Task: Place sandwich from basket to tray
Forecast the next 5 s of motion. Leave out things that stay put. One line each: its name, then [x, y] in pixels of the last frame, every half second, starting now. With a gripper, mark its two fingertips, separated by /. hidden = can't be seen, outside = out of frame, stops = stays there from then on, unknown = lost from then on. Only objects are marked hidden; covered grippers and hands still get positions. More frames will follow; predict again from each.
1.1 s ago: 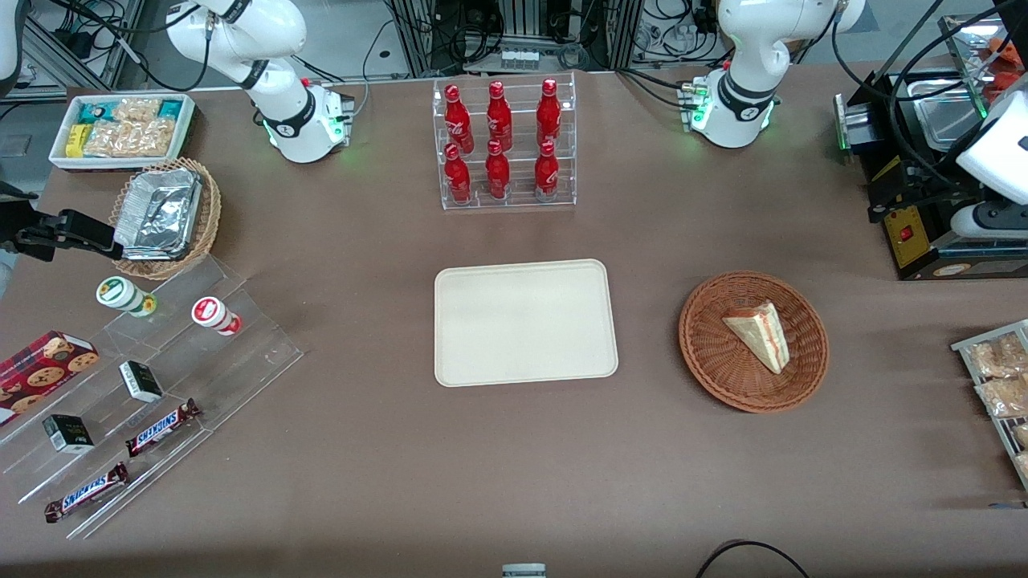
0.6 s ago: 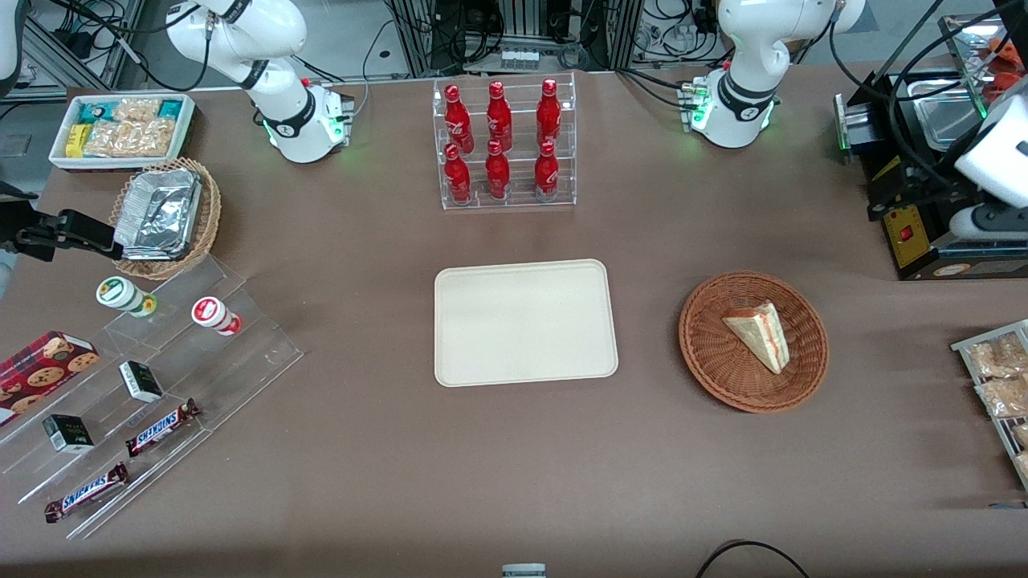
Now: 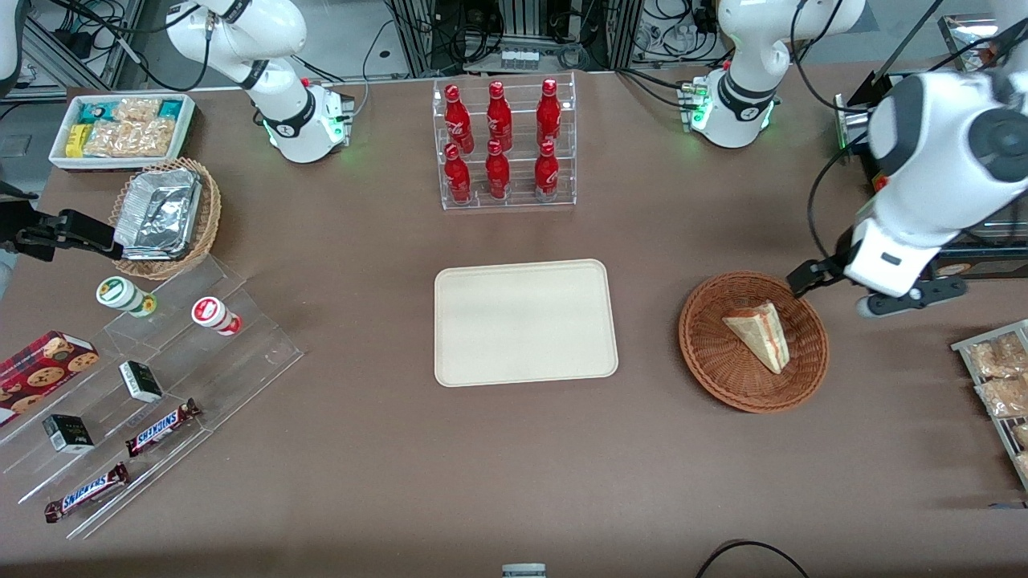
wrapped triangular sandwich: [761, 334] [761, 334] [761, 334] [764, 333] [765, 327] [748, 311] [630, 310] [549, 318] [527, 318] stops
gripper: [796, 294]/[848, 280] [766, 311]/[805, 289] [750, 324]/[785, 303] [747, 329]/[769, 316] [776, 313]/[784, 308] [741, 291]/[751, 287] [613, 284]/[623, 281] [541, 297]/[550, 295] [521, 302]/[529, 301] [513, 302]/[534, 301] [504, 305]/[550, 298]

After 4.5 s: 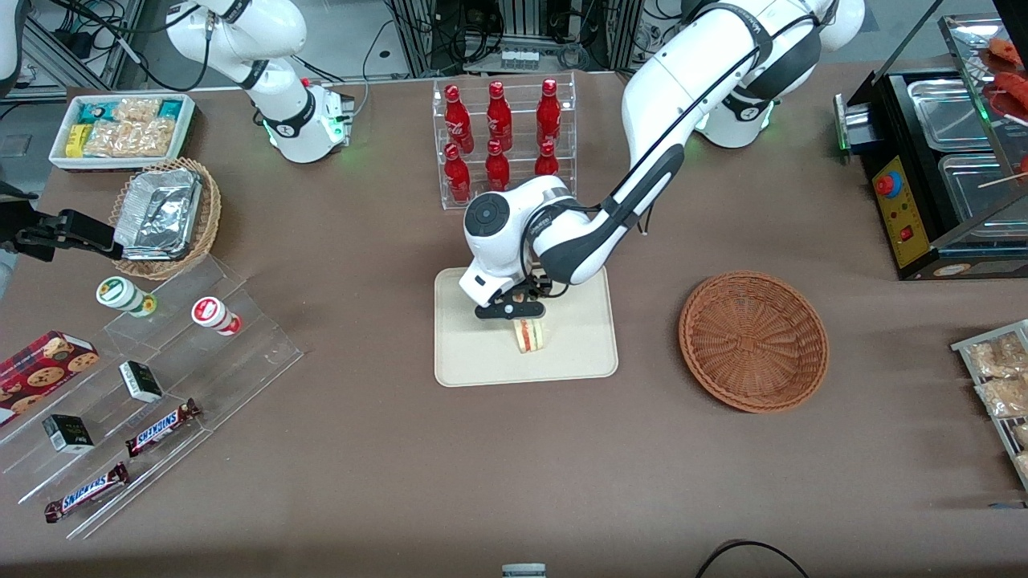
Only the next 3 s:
gripper: [512, 302]/[534, 301] [505, 305]/[551, 298] [581, 291]/[634, 271] [720, 249]/[784, 234] [819, 216]/[891, 210] [856, 202]/[927, 200] [854, 211]/[924, 209]

